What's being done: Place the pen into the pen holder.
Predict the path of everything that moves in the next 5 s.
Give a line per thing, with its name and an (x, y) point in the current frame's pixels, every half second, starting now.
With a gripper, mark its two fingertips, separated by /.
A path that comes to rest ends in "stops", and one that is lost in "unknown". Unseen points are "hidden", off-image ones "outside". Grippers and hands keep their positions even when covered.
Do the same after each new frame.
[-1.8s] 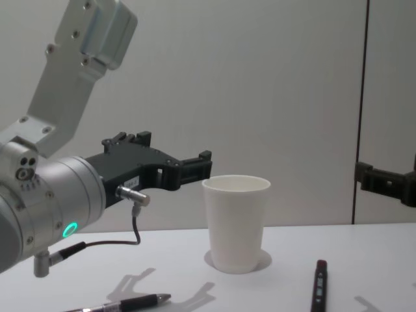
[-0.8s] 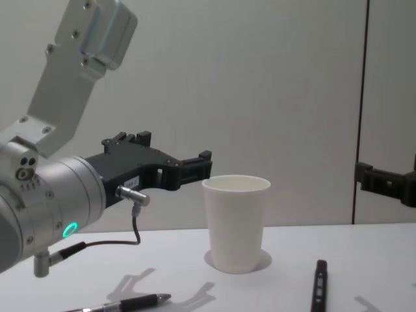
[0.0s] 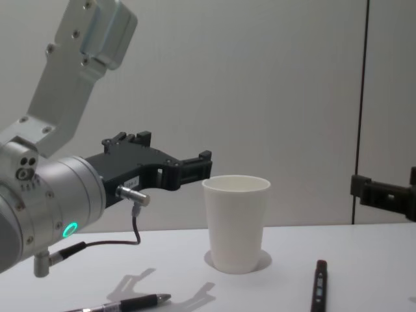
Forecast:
right gripper: (358, 185)/(415, 176) (359, 196)/(415, 189) (344, 215)/(405, 209) (322, 236)/(385, 230) (303, 256)/(366, 249) (290, 271)/(353, 262) (285, 280)/(348, 271) (282, 287)/(345, 278) (279, 293)/(343, 284) (278, 295)/(342, 286) (277, 298)/(341, 288)

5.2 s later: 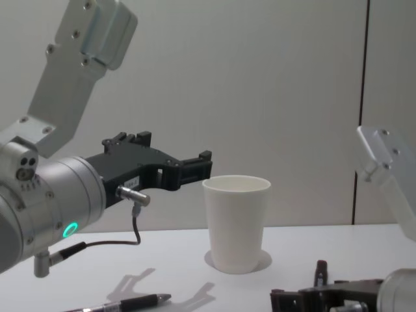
black marker with red ends: (318, 299) (318, 299) (317, 299) (315, 298) (313, 297) (309, 295) (313, 293) (330, 279) (360, 243) (355, 197) (346, 153)
right gripper: (277, 299)/(341, 289) (282, 299)/(339, 290) (290, 298)/(331, 291) (294, 298)/(326, 292) (298, 298)/(323, 293) (304, 300)/(319, 293) (307, 298)/(323, 291) (325, 284)/(341, 277) (355, 248)/(371, 241) (351, 200)/(367, 194) (342, 156)/(358, 150)

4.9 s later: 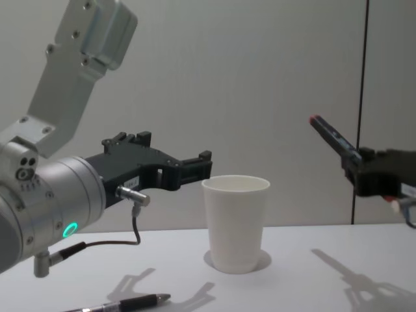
black marker with red ends: (352, 159) (323, 133) (296, 120) (276, 120) (255, 119) (236, 120) (226, 123) (224, 140) (228, 167) (231, 195) (233, 206)
right gripper: (348, 162)/(363, 156) (320, 136)/(335, 130) (294, 123)/(309, 118) (274, 124)/(288, 119) (254, 125)/(267, 120) (235, 126)/(247, 122) (225, 130)/(237, 125) (217, 133)/(236, 126) (211, 135)/(241, 124) (205, 136)/(246, 122) (221, 139)/(268, 124)

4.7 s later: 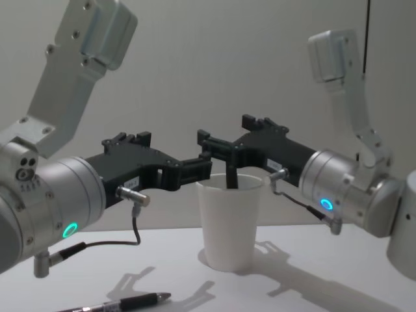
left gripper: (206, 159)/(145, 139) (206, 159)/(145, 139) (206, 159)/(145, 139) (206, 159)/(145, 139) (206, 159)/(145, 139) (206, 159)/(145, 139) (205, 160)/(144, 140) (197, 165)/(139, 144) (179, 178)/(123, 156) (160, 198)/(107, 174) (143, 221)/(94, 195)
right gripper: (203, 137)/(248, 122) (234, 140)/(281, 126) (265, 143)/(314, 130) (303, 152)/(356, 141) (343, 165)/(400, 155) (359, 171)/(415, 161) stops

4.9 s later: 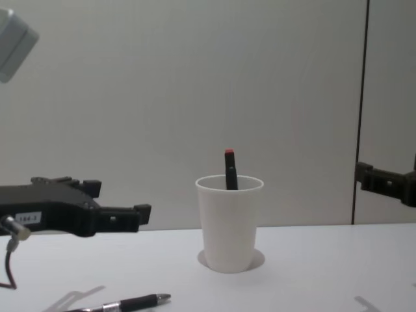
left gripper: (144, 214)/(94, 189) (137, 249)/(91, 220) (132, 281)/(89, 251) (127, 306)/(84, 273) (120, 311)/(79, 286) (116, 311)/(76, 290) (116, 311)/(76, 289) (116, 311)/(76, 289) (117, 311)/(77, 293) (116, 311)/(79, 295) (111, 311)/(85, 299)

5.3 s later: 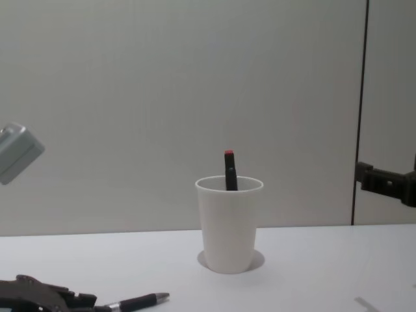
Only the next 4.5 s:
black ballpoint pen with silver tip: (103, 310) (99, 311) (99, 298) (107, 232) (125, 182) (171, 151) (214, 135) (238, 129) (246, 128) (251, 127)
left gripper: (107, 311)/(90, 302) (101, 311)/(93, 307) (105, 297)/(96, 291) (114, 229)/(105, 224) (131, 178)/(122, 174) (176, 147)/(167, 143) (219, 131)/(210, 127) (244, 126)/(233, 122) (251, 125)/(241, 121) (255, 124)/(245, 120)
right gripper: (361, 172)/(415, 162) (361, 172)/(415, 162) (361, 172)/(415, 162) (361, 172)/(415, 162) (361, 172)/(415, 162) (361, 172)/(415, 162) (361, 172)/(415, 162) (361, 172)/(415, 162) (364, 168)/(415, 159) (367, 163)/(415, 155)

